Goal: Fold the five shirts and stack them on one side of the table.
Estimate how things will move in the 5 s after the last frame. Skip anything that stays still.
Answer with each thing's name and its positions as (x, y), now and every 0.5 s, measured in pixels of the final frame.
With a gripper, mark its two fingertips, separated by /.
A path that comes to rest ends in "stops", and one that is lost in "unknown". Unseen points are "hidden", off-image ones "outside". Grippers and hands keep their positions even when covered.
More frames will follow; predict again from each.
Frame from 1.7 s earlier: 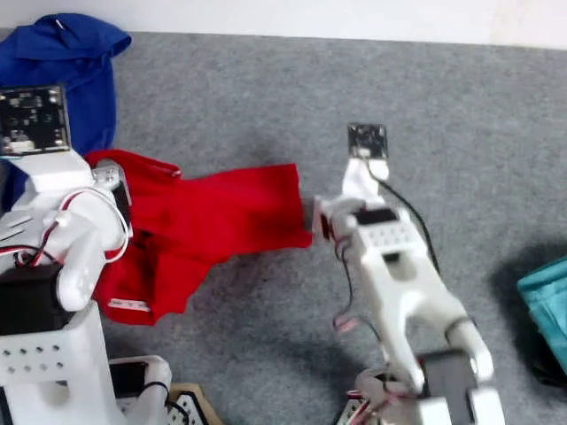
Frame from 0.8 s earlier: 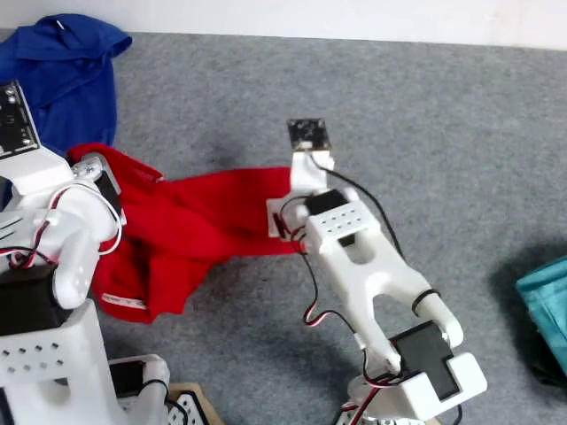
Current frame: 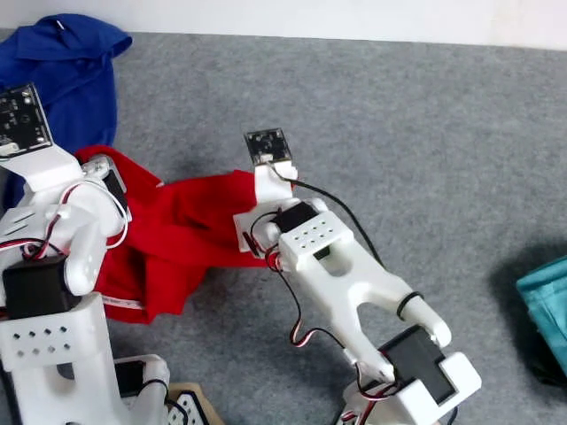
red T-shirt: (174, 229) (171, 230) (169, 231) (169, 232) (171, 231) (175, 229) (178, 225) (180, 234) (182, 239) stops
left gripper: (83, 160)/(90, 158) (73, 162)/(80, 159) (67, 165)/(74, 163) (71, 171)/(78, 168) (75, 175)/(82, 173) (81, 181)/(88, 178) (82, 181)/(89, 178) (83, 185)/(90, 182) (84, 188)/(91, 185) stops
right gripper: (256, 219)/(264, 214) (259, 228)/(266, 224) (259, 232)/(266, 229) (256, 227)/(263, 223) (272, 197)/(279, 195) (295, 164)/(302, 162) (305, 151)/(314, 150) (305, 173)/(321, 172) (310, 190)/(331, 189) (322, 211)/(344, 209) (320, 228)/(342, 225)

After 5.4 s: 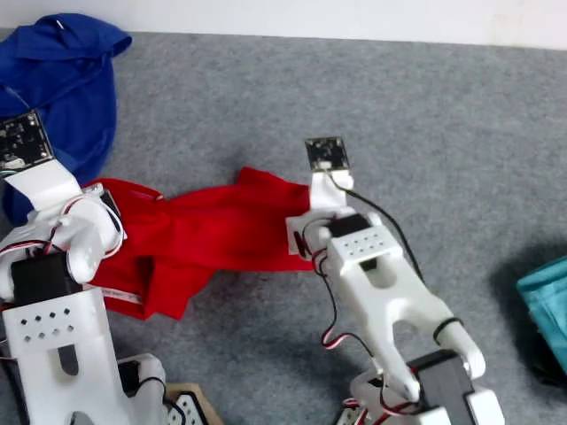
red T-shirt: (182, 239) (182, 239) (182, 239) (181, 240) (183, 237) (193, 236) (199, 238) (200, 241) stops
right gripper: (302, 218)/(323, 212) (298, 220)/(317, 214) (295, 215)/(305, 212) (286, 218)/(293, 215) (314, 206)/(321, 204) (345, 209)/(353, 208) (348, 230)/(359, 226) (344, 249)/(358, 244) (340, 268)/(357, 261) (326, 267)/(345, 259) (308, 255)/(326, 246)

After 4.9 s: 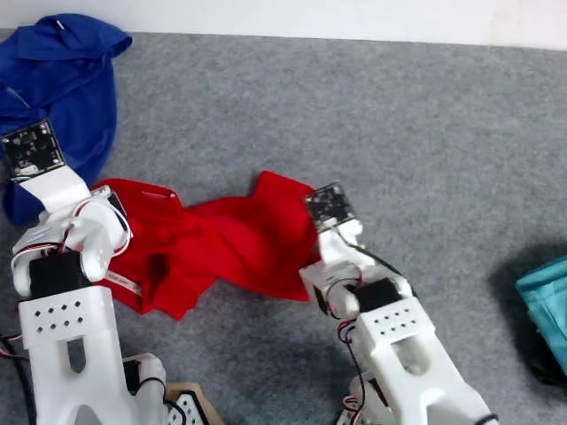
red T-shirt: (202, 245) (202, 245) (202, 245) (202, 244) (202, 244) (202, 244) (202, 244) (202, 243) (202, 243) (204, 243) (205, 233)
left gripper: (96, 193)/(103, 190) (96, 193)/(103, 190) (96, 193)/(103, 190) (99, 197)/(106, 194) (99, 197)/(106, 194) (99, 197)/(106, 194) (102, 196)/(109, 193) (105, 195)/(112, 192) (105, 195)/(112, 192) (105, 195)/(112, 192) (66, 166)/(72, 164)
right gripper: (310, 255)/(329, 246) (299, 257)/(315, 247) (312, 247)/(321, 243) (316, 243)/(323, 239) (304, 244)/(311, 241) (303, 240)/(310, 236) (305, 236)/(312, 232) (304, 237)/(311, 233) (303, 236)/(310, 233) (318, 231)/(325, 228) (357, 219)/(364, 216)

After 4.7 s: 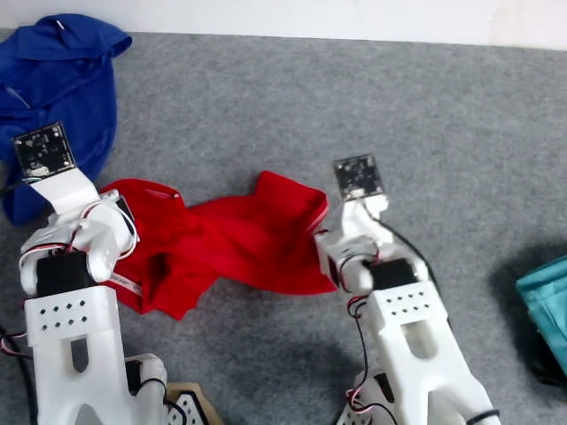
red T-shirt: (205, 243) (205, 226) (213, 221) (206, 230) (164, 228) (122, 227) (111, 224) (104, 224) (104, 224) (104, 222) (115, 212)
left gripper: (105, 195)/(112, 192) (40, 147)/(45, 145) (0, 118)/(4, 116) outside outside (46, 66)/(53, 64) (13, 99)/(18, 95) outside outside (0, 127)/(6, 123) (13, 120)/(19, 116)
right gripper: (327, 228)/(334, 226) (377, 212)/(384, 210) (434, 189)/(443, 188) (465, 157)/(474, 155) (438, 126)/(447, 125) (410, 95)/(419, 95) (241, 147)/(255, 139) (169, 183)/(185, 172) (168, 192)/(182, 181) (172, 182)/(178, 177) (212, 152)/(219, 148)

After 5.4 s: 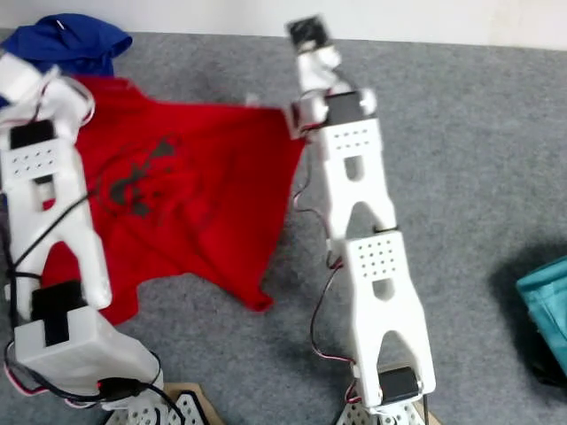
red T-shirt: (159, 187) (167, 160) (175, 134) (188, 188) (198, 181) (201, 157) (202, 175) (198, 193) (193, 202) (192, 207) (193, 209)
left gripper: (61, 91)/(68, 88) outside outside outside (25, 3)/(32, 0) (48, 14)/(55, 11) (86, 61)/(93, 58) (94, 117)/(101, 116) (86, 172)/(93, 171) (84, 206)/(91, 206) (87, 222)/(94, 222)
right gripper: (296, 113)/(303, 112) (335, 71)/(344, 66) (374, 28)/(386, 21) (415, 81)/(431, 71) (380, 89)/(393, 82) (337, 86)/(345, 81) (325, 112)/(333, 108) (314, 145)/(322, 141) (313, 190)/(320, 186) (316, 220)/(324, 215) (316, 227)/(324, 223)

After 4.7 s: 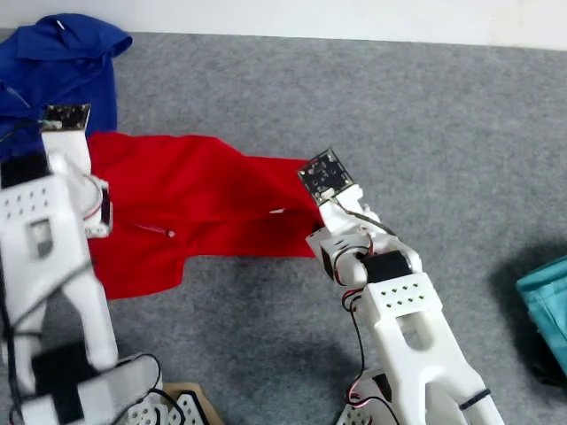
left gripper: (84, 214)/(91, 214) (90, 228)/(97, 228) (95, 241)/(102, 241) (99, 253)/(106, 253) (98, 254)/(106, 254) (96, 256)/(105, 255) (95, 257)/(106, 256) (94, 258)/(107, 255) (79, 266)/(94, 262) (60, 257)/(75, 251) (43, 224)/(58, 218)
right gripper: (317, 226)/(324, 221) (316, 228)/(324, 224) (314, 231)/(324, 226) (313, 233)/(325, 227) (312, 233)/(326, 226) (312, 233)/(328, 225) (312, 233)/(329, 225) (312, 233)/(329, 225) (312, 233)/(329, 225) (319, 228)/(336, 221) (347, 206)/(367, 205)

